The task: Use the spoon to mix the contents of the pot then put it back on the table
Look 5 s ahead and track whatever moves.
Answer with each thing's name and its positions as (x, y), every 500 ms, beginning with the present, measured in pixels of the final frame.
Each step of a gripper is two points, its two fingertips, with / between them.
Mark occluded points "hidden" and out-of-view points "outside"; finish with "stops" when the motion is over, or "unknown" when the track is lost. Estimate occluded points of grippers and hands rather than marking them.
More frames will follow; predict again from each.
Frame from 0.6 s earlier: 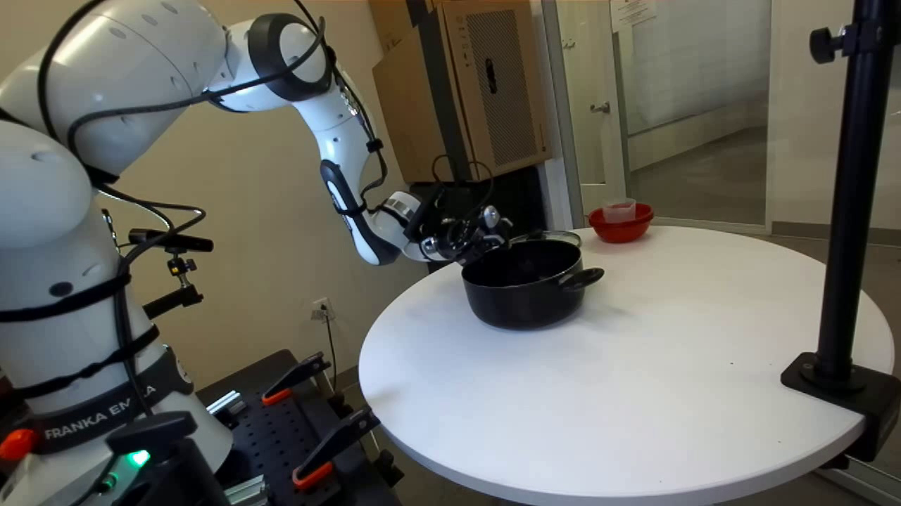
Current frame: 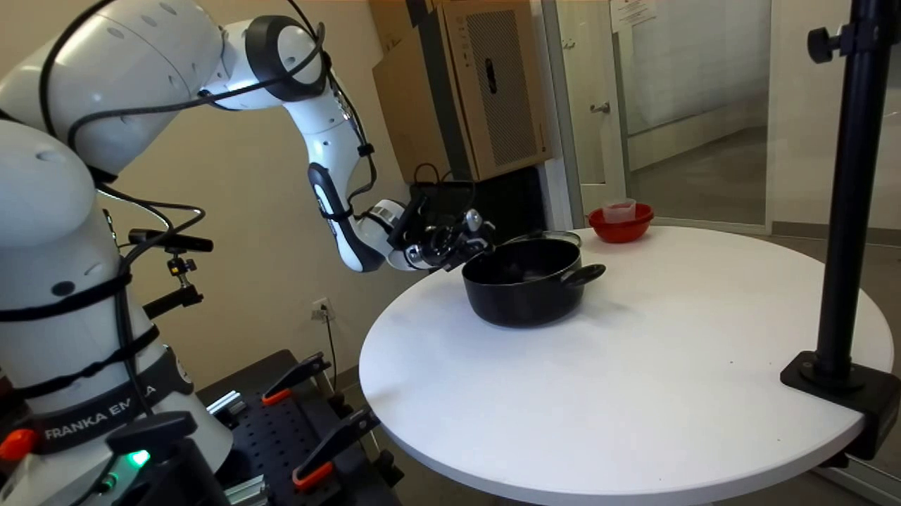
black serving spoon: (496, 254) (516, 260) (534, 262) (535, 238) (526, 218) (516, 198) (507, 187) (498, 184) (504, 179) (534, 162) (587, 158)
gripper: (492, 225)/(486, 239) (513, 245)/(504, 260) (542, 241)/(531, 257) (545, 211)/(538, 228) (527, 176)/(526, 193) (511, 163)/(512, 180) (500, 154)/(503, 169) (487, 144)/(493, 158) (500, 155)/(503, 170) (546, 126)/(545, 145) (610, 134)/(599, 157)

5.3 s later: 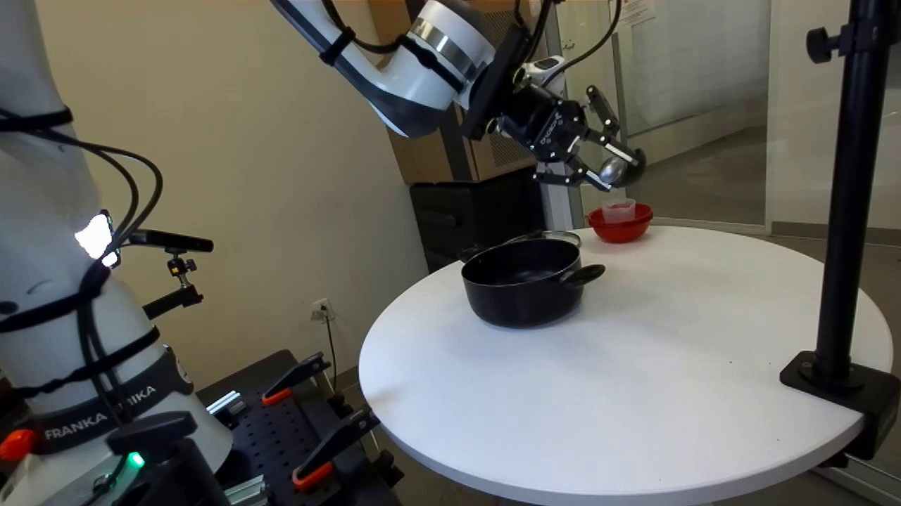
black serving spoon: (622, 167) (608, 214) (593, 261) (582, 304) (586, 336) (611, 343) stops
gripper: (635, 160)/(619, 183) (616, 220)/(596, 233) (586, 256)/(568, 260) (567, 305)/(548, 306) (570, 365)/(551, 361) (594, 381)/(574, 375) (611, 382)/(584, 377) (631, 364)/(575, 359) (618, 318)/(559, 319) (577, 266)/(524, 274) (523, 230)/(477, 242)

